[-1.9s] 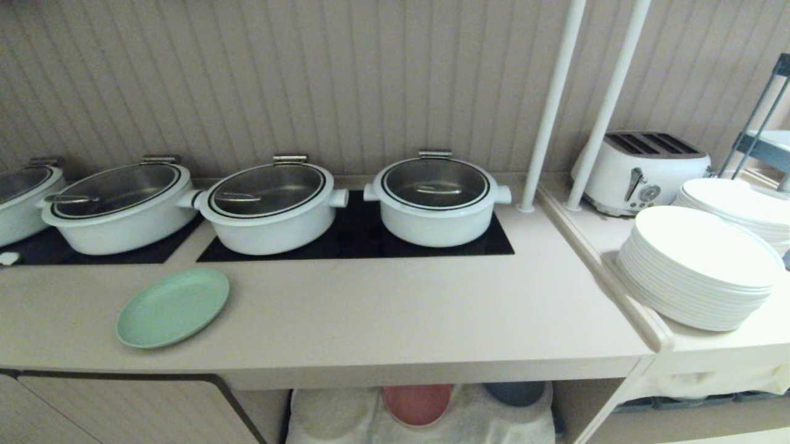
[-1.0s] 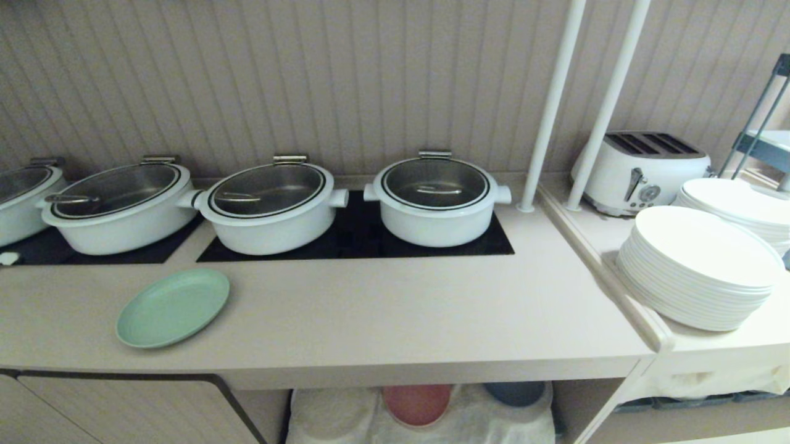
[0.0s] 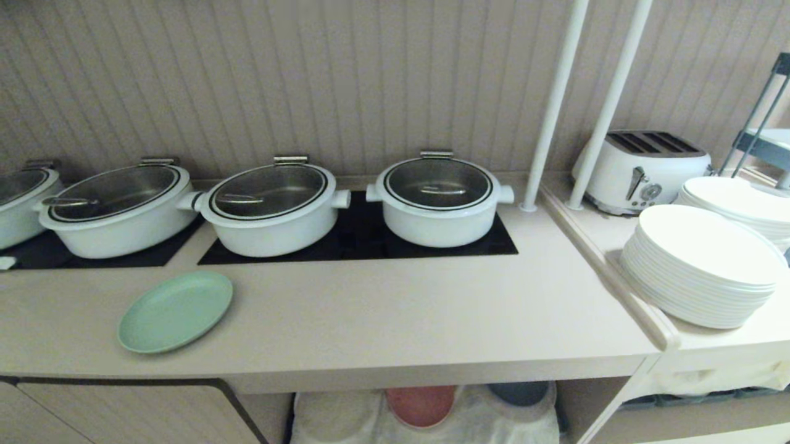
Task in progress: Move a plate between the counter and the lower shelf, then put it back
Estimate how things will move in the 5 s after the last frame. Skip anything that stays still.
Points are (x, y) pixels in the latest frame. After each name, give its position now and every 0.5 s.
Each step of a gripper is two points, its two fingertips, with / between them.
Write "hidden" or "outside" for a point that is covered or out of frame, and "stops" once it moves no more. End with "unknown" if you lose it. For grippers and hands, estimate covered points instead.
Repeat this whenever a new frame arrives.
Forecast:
green plate: (176, 312) (226, 312) (276, 314) (325, 315) (376, 316) (425, 317) (472, 318) (519, 318) stops

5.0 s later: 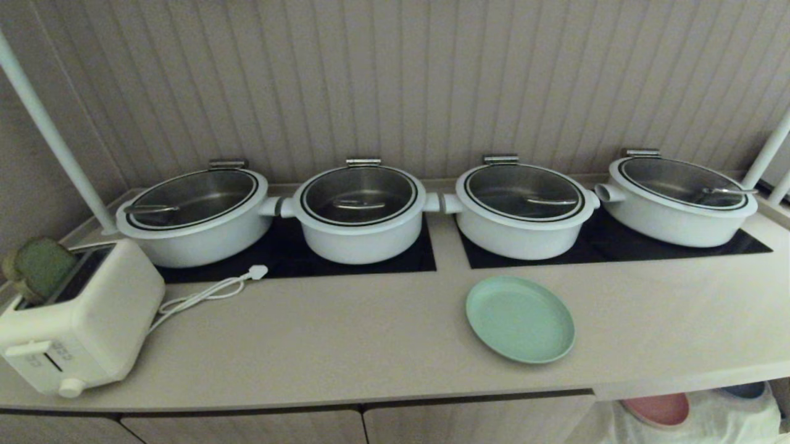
right gripper: outside outside outside outside outside (730, 343)/(733, 348) (663, 346)/(666, 351) (593, 318)/(595, 322) (574, 316)/(577, 320) (573, 316)/(575, 319) (568, 319)/(573, 324)

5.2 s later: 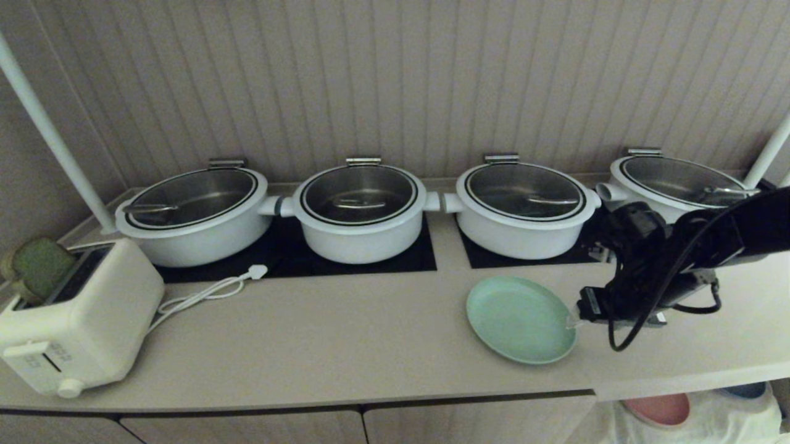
green plate: (521, 319) (521, 319) (521, 319) (521, 319) (521, 319) (521, 319) (523, 321) (530, 331) (537, 335) (544, 351) (560, 378)
right gripper: (565, 321)/(573, 326) (564, 328)/(571, 331) (560, 330)/(568, 333) (556, 329)/(565, 333) (554, 328)/(562, 332) (555, 328)/(562, 332) (562, 326)/(565, 331) (567, 327)/(570, 331) (578, 333)/(580, 336) (592, 345)/(594, 348) (615, 366)/(617, 370)

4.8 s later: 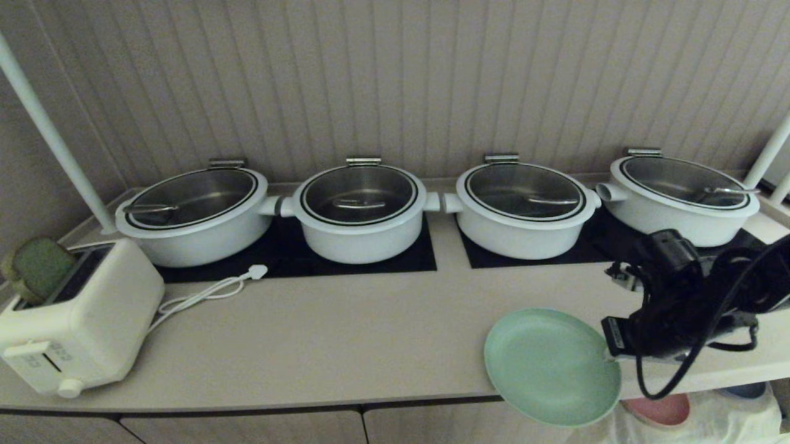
green plate: (552, 368) (572, 393) (580, 408) (584, 421) (587, 423) (589, 424) (591, 429) (593, 435) (594, 439) stops
right gripper: (604, 354)/(606, 358) (631, 383)/(633, 388) (647, 411)/(649, 416) (655, 427)/(658, 432) (659, 431)/(661, 436) (661, 433)/(663, 437) (664, 437)/(666, 441) (666, 441)/(669, 443) stops

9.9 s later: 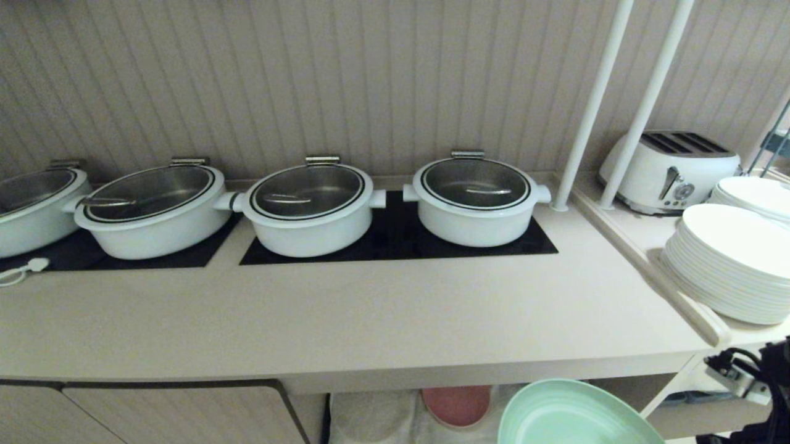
green plate: (586, 442) (584, 438) (582, 437) (569, 439) (561, 442) (575, 439) (582, 438) stops

